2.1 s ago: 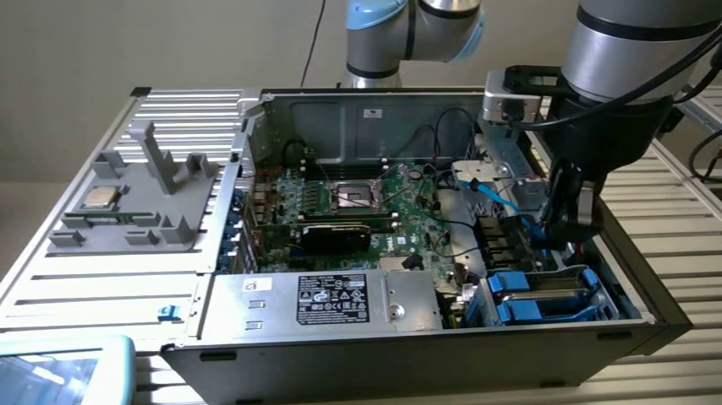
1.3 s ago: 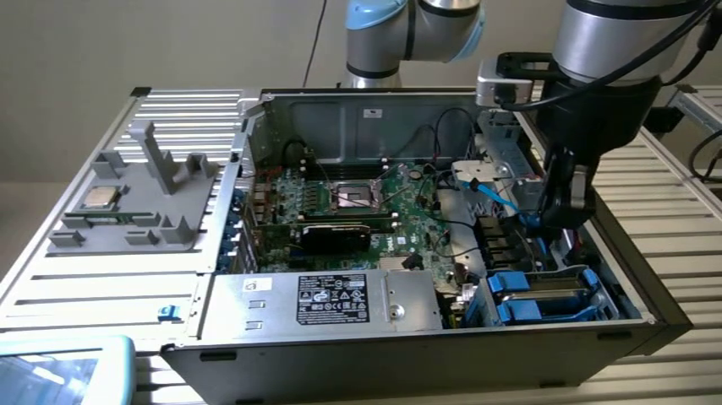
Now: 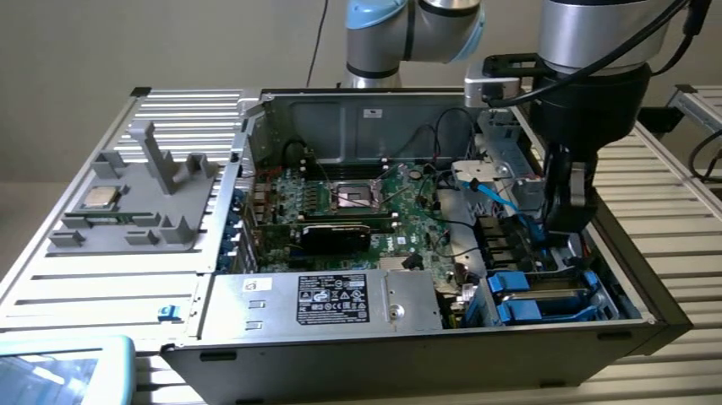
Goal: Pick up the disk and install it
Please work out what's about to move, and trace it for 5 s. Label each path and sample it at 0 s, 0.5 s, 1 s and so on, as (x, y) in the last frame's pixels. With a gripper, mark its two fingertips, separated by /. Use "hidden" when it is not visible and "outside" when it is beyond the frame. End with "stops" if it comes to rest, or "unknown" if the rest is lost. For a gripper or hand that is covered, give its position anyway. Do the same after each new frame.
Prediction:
black drive cable connector: (560, 252) (564, 262) (567, 268) (568, 270) (569, 271) stops
gripper: (554, 222)/(555, 239) (551, 224)/(553, 242) (550, 225)/(552, 243) (549, 227)/(550, 245) (548, 228)/(548, 246) (548, 226)/(549, 247) (550, 221)/(551, 248) (560, 211)/(561, 238) (571, 196)/(573, 224) (580, 189)/(583, 217) (580, 189)/(584, 218)

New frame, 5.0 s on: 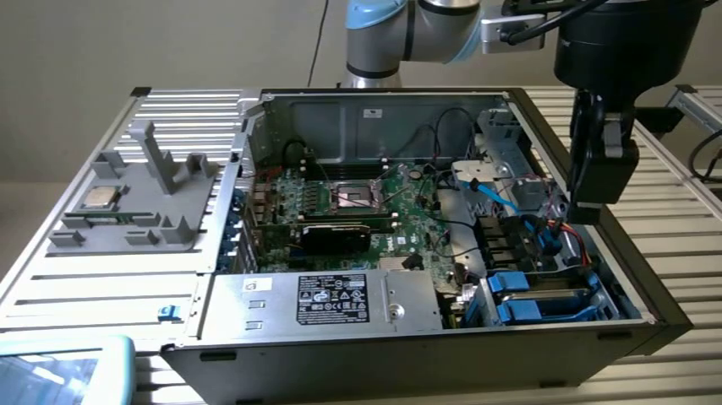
gripper: (580, 189)/(584, 218) (580, 189)/(584, 218) (580, 189)/(584, 218) (584, 194)/(587, 224) (589, 202)/(593, 234) (589, 205)/(593, 237) (586, 201)/(593, 234) (580, 200)/(590, 234) (574, 201)/(584, 235) (565, 205)/(576, 239) (563, 214)/(573, 249)

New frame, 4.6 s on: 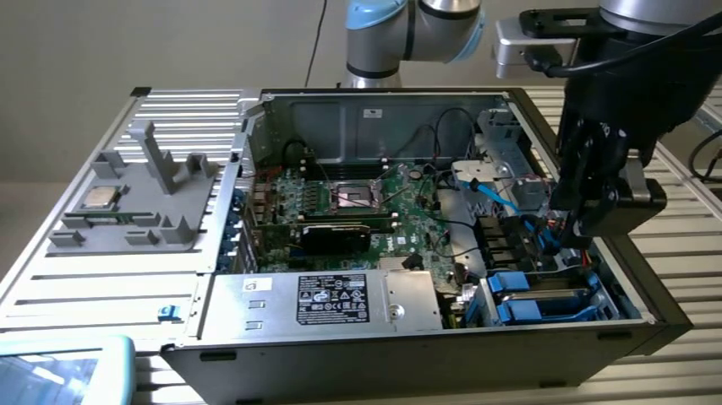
gripper: (564, 208)/(575, 241) (563, 216)/(573, 251) (563, 218)/(572, 255) (566, 225)/(575, 264) (570, 223)/(580, 262) (571, 222)/(585, 261) (573, 221)/(589, 260) (576, 221)/(594, 259) (576, 227)/(591, 257) (570, 233)/(587, 262) (571, 239)/(587, 269)

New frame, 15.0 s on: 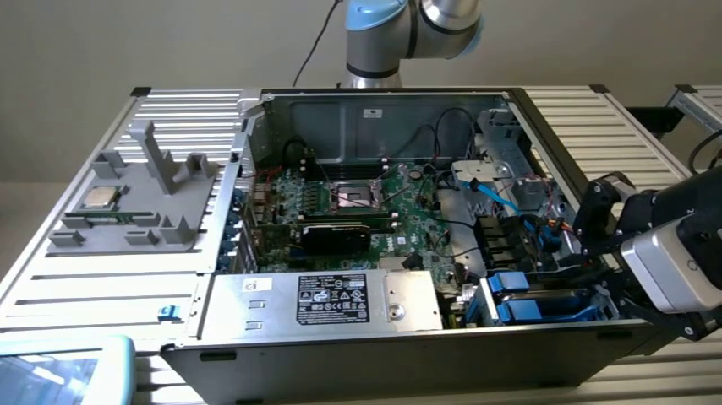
gripper: (570, 256)/(585, 280) (575, 265)/(578, 271) (575, 265)/(578, 271) (580, 258)/(584, 263) (583, 257)/(587, 262) (580, 253)/(583, 259) stops

